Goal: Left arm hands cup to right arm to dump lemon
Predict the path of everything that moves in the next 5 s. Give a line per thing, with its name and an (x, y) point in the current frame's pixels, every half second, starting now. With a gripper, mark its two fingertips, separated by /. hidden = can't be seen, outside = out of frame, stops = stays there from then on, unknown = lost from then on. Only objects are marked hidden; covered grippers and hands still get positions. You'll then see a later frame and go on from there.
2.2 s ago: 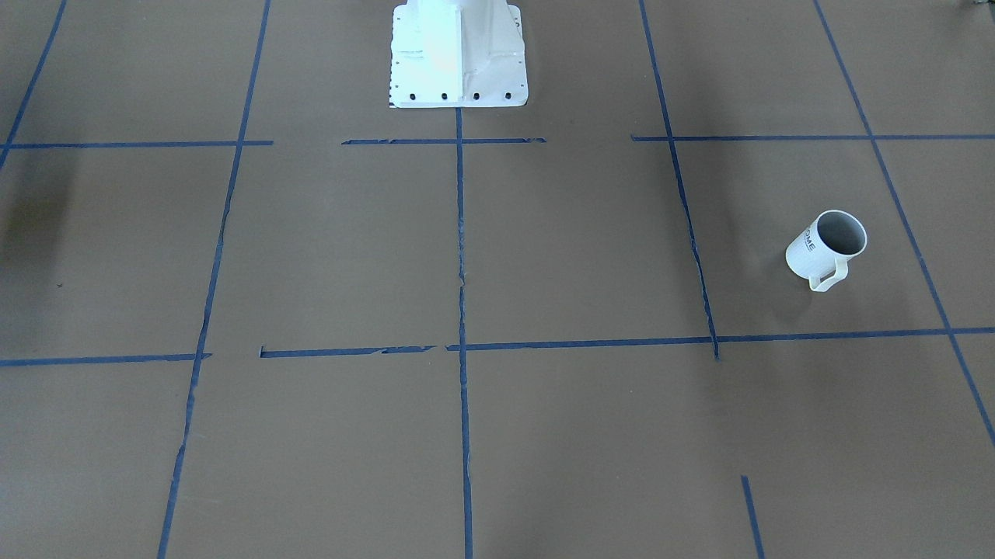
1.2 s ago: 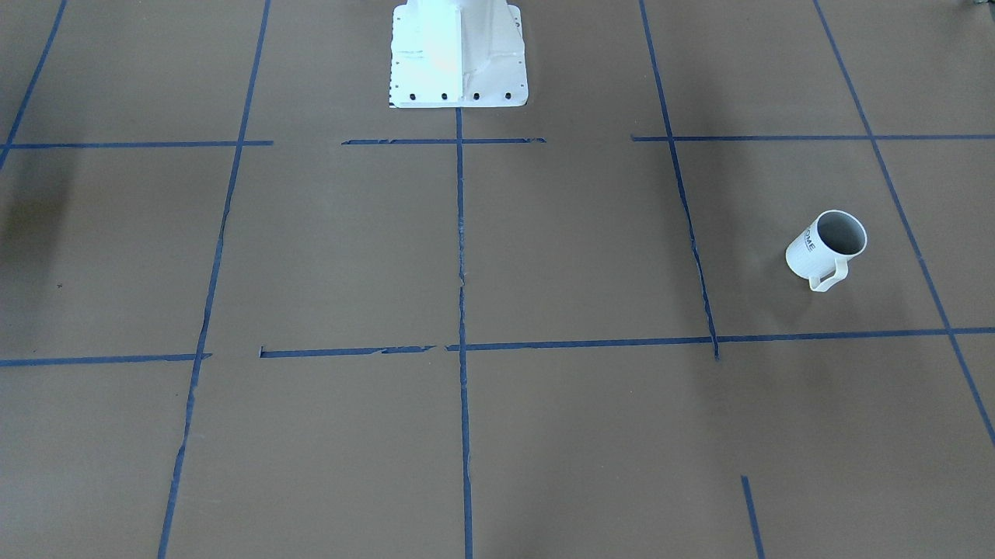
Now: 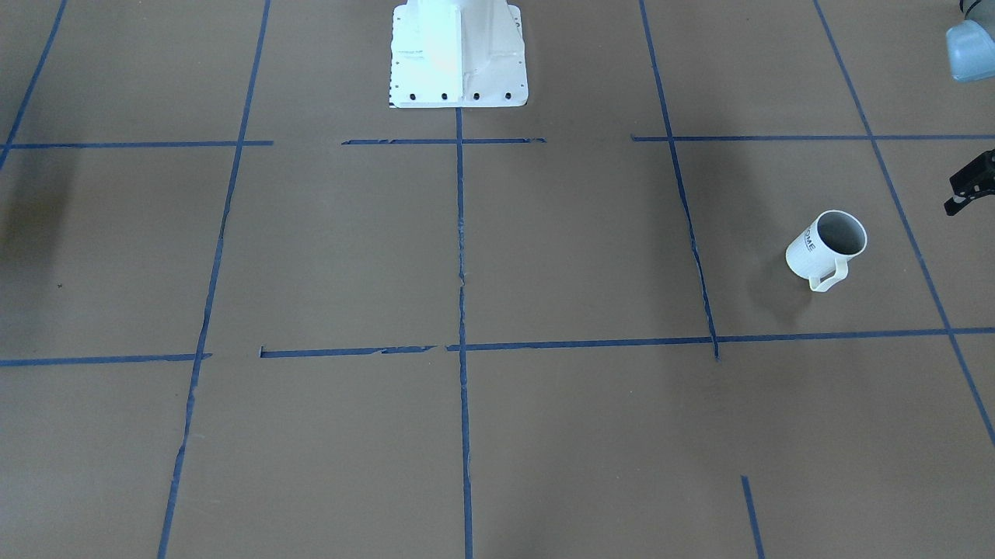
white mug: (826, 250) (826, 250) (826, 250) (826, 250) (827, 249) (828, 249) (798, 244) (736, 237) (674, 229) (628, 221) (600, 213)
robot's left gripper: outside/(949, 211) (941, 226)/(886, 222) (910, 229)/(857, 225) (895, 232)/(846, 231) (865, 239)/(857, 239) (862, 234)/(860, 234) (861, 233)/(859, 233) (809, 224)/(807, 224) (719, 206)/(718, 207) (648, 185)/(647, 186) (613, 173)/(611, 174)
robot's right gripper: outside outside outside outside outside outside outside outside (74, 242)/(13, 296) (249, 244)/(192, 299) (375, 184)/(333, 241)

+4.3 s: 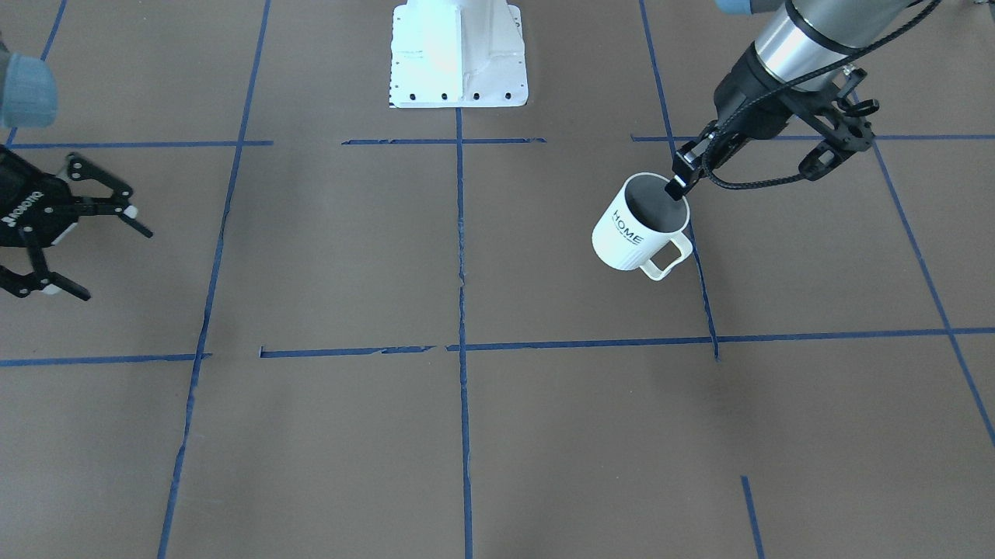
white mug: (642, 225) (614, 217) (585, 209) (557, 200) (551, 193) (550, 191) (549, 190) (549, 189) (548, 189) (546, 187) (536, 188)
robot's left gripper: (677, 194)/(675, 195) (630, 179)/(629, 180) (599, 172)/(598, 173) (583, 167)/(582, 168) (577, 161)/(576, 162) stops
robot's right gripper: (146, 238)/(88, 294) (323, 223)/(273, 278) (430, 151)/(391, 205) (503, 103)/(464, 149) (514, 121)/(474, 162) (531, 146)/(490, 186) (547, 178)/(506, 217) (557, 184)/(515, 223) stops

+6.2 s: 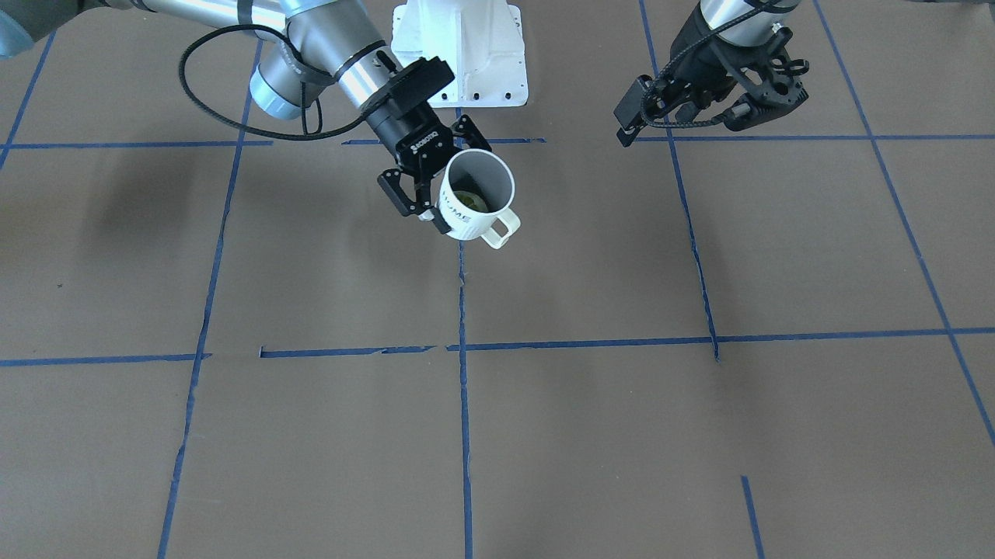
white mug: (477, 197) (304, 202) (131, 207) hidden hidden hidden hidden hidden hidden hidden hidden
yellow-green lemon: (471, 203) (303, 207) (135, 211) hidden hidden hidden hidden hidden hidden hidden hidden
robot's left gripper: (679, 124)/(626, 140) (758, 113)/(690, 118) (769, 110)/(701, 108) (761, 130)/(696, 127) (730, 145)/(668, 145) (720, 145)/(659, 145) stops
robot's right gripper: (490, 197)/(449, 231) (369, 241)/(313, 271) (186, 214)/(123, 244) (5, 204)/outside outside outside outside outside outside outside outside

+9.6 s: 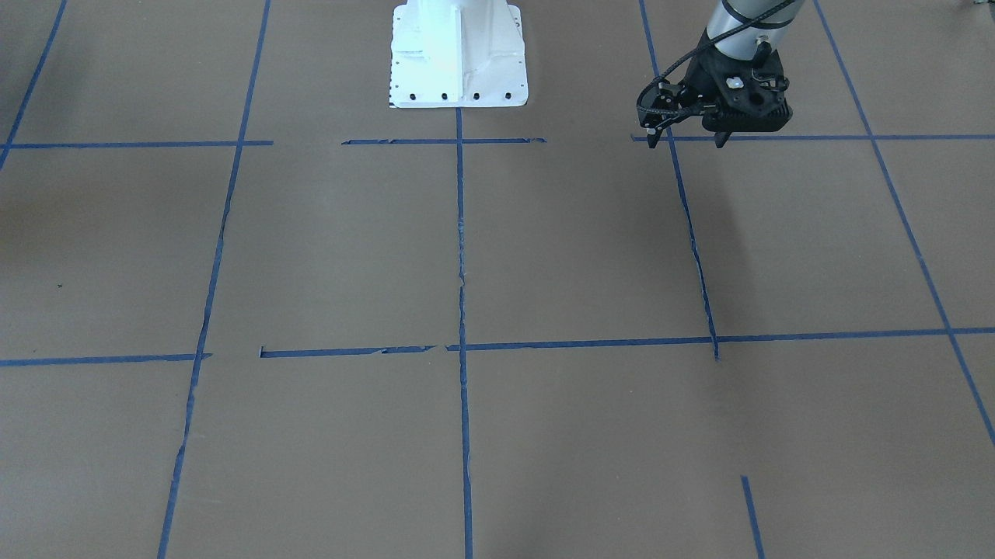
white mug: hidden hidden hidden (38, 296) (181, 288) (302, 269) (380, 228) (459, 187) (484, 182) (491, 182) (492, 184)
robot's left gripper: (715, 143)/(654, 143) (715, 143)/(654, 143) (711, 144)/(650, 143) (683, 138)/(623, 133) (667, 136)/(606, 129) (644, 144)/(584, 146) (610, 151)/(551, 160) (584, 147)/(528, 165) (567, 154)/(511, 175) (560, 156)/(506, 177) (554, 148)/(501, 168)
robot's right gripper: outside outside outside (41, 298)/outside (218, 318)/(161, 348) (365, 260)/(315, 288) (470, 206)/(424, 232) (490, 186)/(445, 210) (501, 185)/(455, 207) (513, 186)/(468, 207) (514, 187)/(468, 208)

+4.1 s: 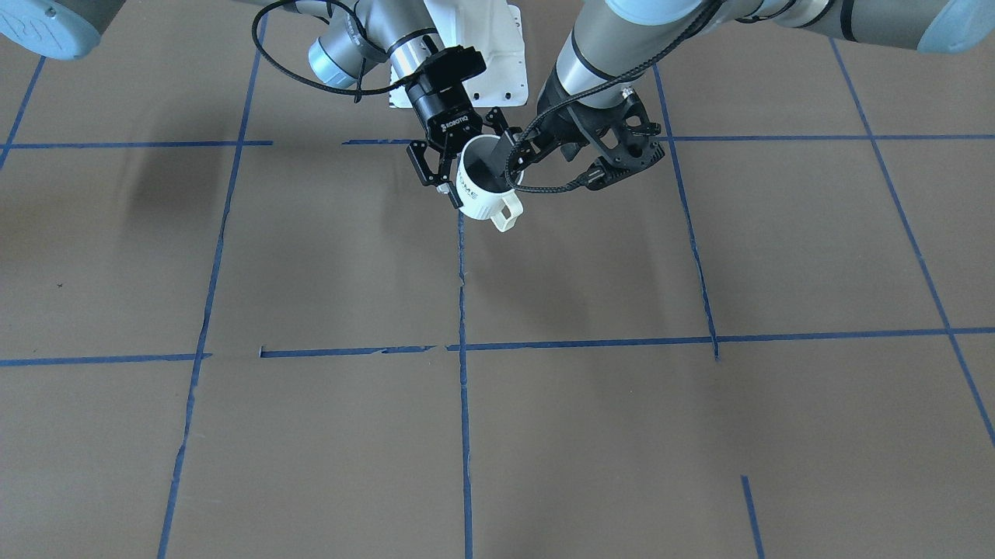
robot's left gripper: (564, 156)/(509, 177) (559, 154)/(506, 175) (552, 147)/(499, 166) (544, 151)/(505, 165) (532, 157)/(516, 162) (529, 156)/(513, 162) (528, 159)/(512, 164) (523, 162)/(518, 164) stops

